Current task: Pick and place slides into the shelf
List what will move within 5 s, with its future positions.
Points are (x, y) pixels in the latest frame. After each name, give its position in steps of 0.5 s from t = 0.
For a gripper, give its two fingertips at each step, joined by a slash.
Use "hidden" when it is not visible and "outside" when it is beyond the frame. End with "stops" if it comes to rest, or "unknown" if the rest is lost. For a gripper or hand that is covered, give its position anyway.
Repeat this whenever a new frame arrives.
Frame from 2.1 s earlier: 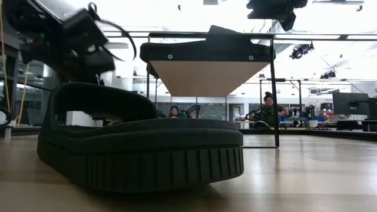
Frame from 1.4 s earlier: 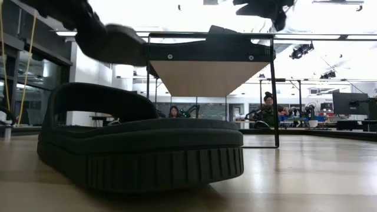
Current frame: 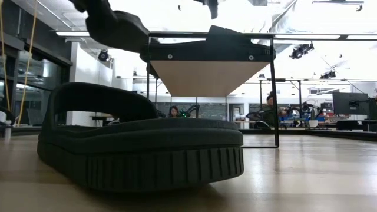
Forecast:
black strapped sandal: (121, 31) (142, 19) (162, 13) (164, 15) (166, 15) (167, 14) (169, 12) (173, 10) (179, 15) (191, 22) (210, 11)
robot's left gripper: (118, 18)/(118, 19) (136, 2)/(136, 3) (160, 3)/(160, 4) (160, 2)/(160, 3) (162, 1)/(162, 2) outside/(166, 0) outside outside/(167, 1) outside/(164, 9) outside/(159, 7) (160, 9)/(164, 14)
robot's right gripper: outside outside outside/(170, 2) outside/(171, 8) outside/(175, 17) outside/(176, 17) (172, 1)/(176, 14) (174, 9)/(176, 14) (175, 13)/(177, 18) (184, 23)/(186, 28) (213, 10)/(214, 15)

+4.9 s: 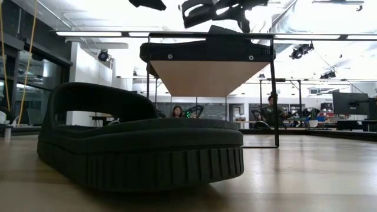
black strapped sandal: (209, 13) (209, 5) hidden hidden hidden hidden hidden hidden hidden hidden hidden
robot's left gripper: (161, 3)/(166, 9) (154, 16)/(156, 23) (155, 7)/(155, 17) outside/(161, 3) outside outside outside outside outside outside outside
robot's right gripper: (209, 13)/(211, 18) (223, 1)/(224, 7) outside outside outside outside outside outside outside outside outside

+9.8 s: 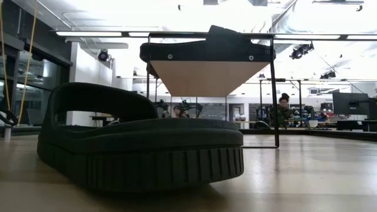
black strapped sandal: hidden hidden (203, 2) (206, 1) (210, 1) (190, 16) (184, 32) (183, 40) (181, 44) (182, 50) (184, 55)
robot's left gripper: outside outside outside outside outside outside (173, 24)/(172, 25) (174, 31)/(173, 32) (178, 42)/(178, 43) (180, 44)/(180, 45) (182, 50)/(181, 52)
robot's right gripper: outside outside outside outside outside outside outside outside (208, 8)/(214, 21) (207, 29)/(212, 40) (204, 51)/(210, 60)

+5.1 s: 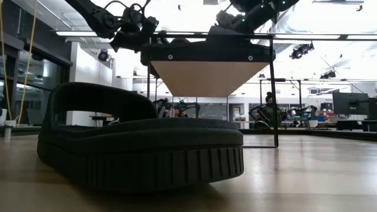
black strapped sandal: (184, 56) (186, 61) (187, 65) (188, 69) (189, 73) (194, 75) stops
black slide with wide band: (208, 48) (208, 48) (208, 48) (208, 48) (208, 48) (214, 52) stops
robot's left gripper: (181, 52)/(180, 53) (180, 58)/(178, 61) (177, 68)/(173, 70) (167, 79)/(165, 80) (157, 88)/(157, 90) (157, 88)/(157, 90) (157, 88)/(158, 89) stops
robot's right gripper: (204, 51)/(210, 59) (204, 48)/(209, 57) (205, 51)/(211, 60) (205, 63)/(211, 71) (199, 73)/(205, 80) (205, 78)/(213, 83) (200, 65)/(206, 71) (198, 66)/(205, 73) (205, 74)/(214, 76) (210, 75)/(220, 75) (201, 70)/(208, 72)

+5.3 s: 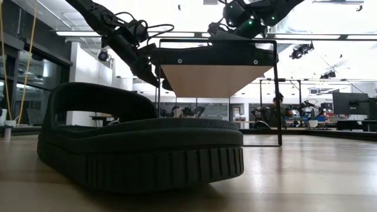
robot's right gripper: (197, 66)/(202, 68) (198, 67)/(201, 69) (194, 69)/(198, 71) (197, 77)/(204, 76) (202, 74)/(209, 71) (187, 67)/(189, 69) (188, 75)/(190, 74) (188, 77)/(191, 75) (185, 75)/(187, 75) stops

